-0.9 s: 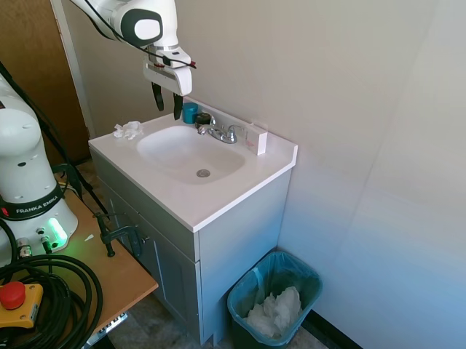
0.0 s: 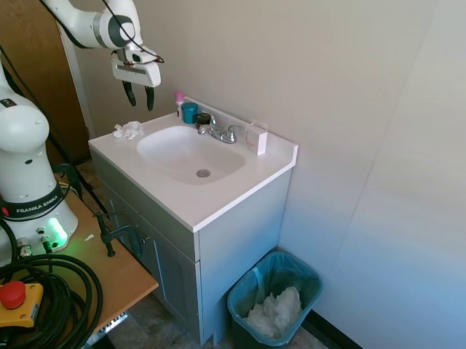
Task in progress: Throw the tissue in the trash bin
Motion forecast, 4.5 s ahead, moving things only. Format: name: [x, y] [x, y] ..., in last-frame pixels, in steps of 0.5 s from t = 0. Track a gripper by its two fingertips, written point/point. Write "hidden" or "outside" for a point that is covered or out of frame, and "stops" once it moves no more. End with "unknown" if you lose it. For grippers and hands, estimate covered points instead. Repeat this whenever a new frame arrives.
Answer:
crumpled white tissue: [128, 130] [128, 131] [128, 132] [128, 132] [131, 128] [155, 128] [221, 136] [286, 145] [293, 172] [293, 194]
robot gripper: [134, 106]/[150, 111] [133, 115]/[147, 120] [132, 124]/[143, 130] [132, 128]/[141, 134] [136, 123]/[142, 126] [161, 123]/[164, 125] [227, 133]/[229, 136] [293, 144]/[294, 146] [300, 173]/[301, 175] [298, 181]/[299, 187]

